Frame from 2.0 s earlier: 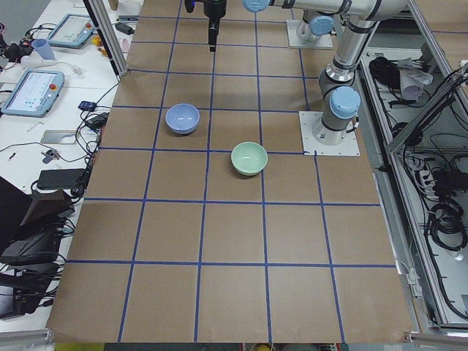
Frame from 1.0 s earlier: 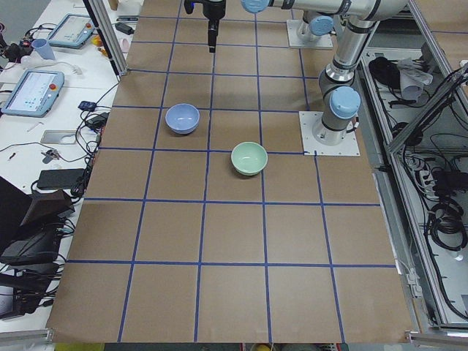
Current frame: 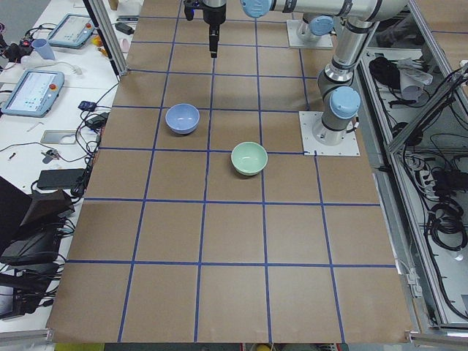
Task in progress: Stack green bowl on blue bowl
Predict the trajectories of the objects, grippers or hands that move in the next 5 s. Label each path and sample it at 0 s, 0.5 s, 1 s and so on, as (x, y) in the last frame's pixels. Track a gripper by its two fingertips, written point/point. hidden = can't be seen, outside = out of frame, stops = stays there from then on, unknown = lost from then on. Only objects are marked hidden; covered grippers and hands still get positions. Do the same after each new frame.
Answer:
robot's left gripper: (214, 59)/(215, 43) (214, 77)/(213, 60) (219, 104)/(217, 85) (229, 129)/(228, 108) (238, 152)/(237, 131) (245, 171)/(244, 151) (245, 181)/(245, 162) (249, 183)/(250, 163) stops

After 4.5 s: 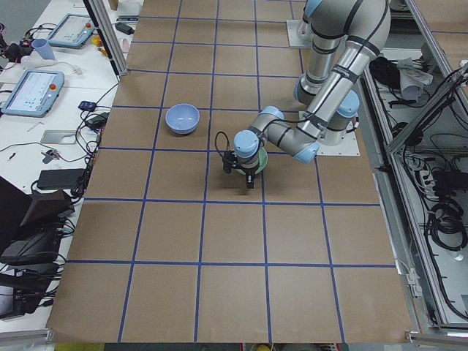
green bowl: (249, 159) (249, 159) (249, 159) (250, 159) (251, 159) (251, 159) (251, 158) (246, 151) (231, 135) (217, 119) (204, 108)
robot's left gripper: (252, 184)/(252, 165) (251, 185)/(251, 166) (251, 184)/(251, 168) (251, 179)/(251, 174) (251, 178)/(251, 175) (251, 178)/(251, 175) (250, 178)/(250, 175) (251, 173)/(251, 171) (246, 159)/(246, 157) (226, 139)/(226, 137) (203, 123)/(202, 121)

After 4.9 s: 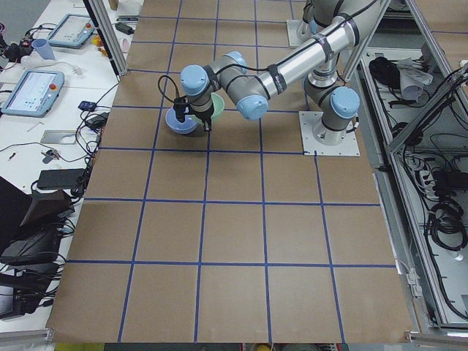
green bowl: (206, 108) (197, 108) (188, 108) (178, 108) (179, 111) (181, 115) stops
robot's left gripper: (209, 126)/(208, 124) (187, 117)/(186, 115) (178, 120)/(178, 118) (179, 122)/(179, 120) (184, 124)/(184, 122) (185, 125)/(185, 123) (185, 128)/(183, 114) (184, 112)/(182, 95) (190, 76)/(190, 61) (210, 52)/(211, 37) (217, 60)/(217, 45)

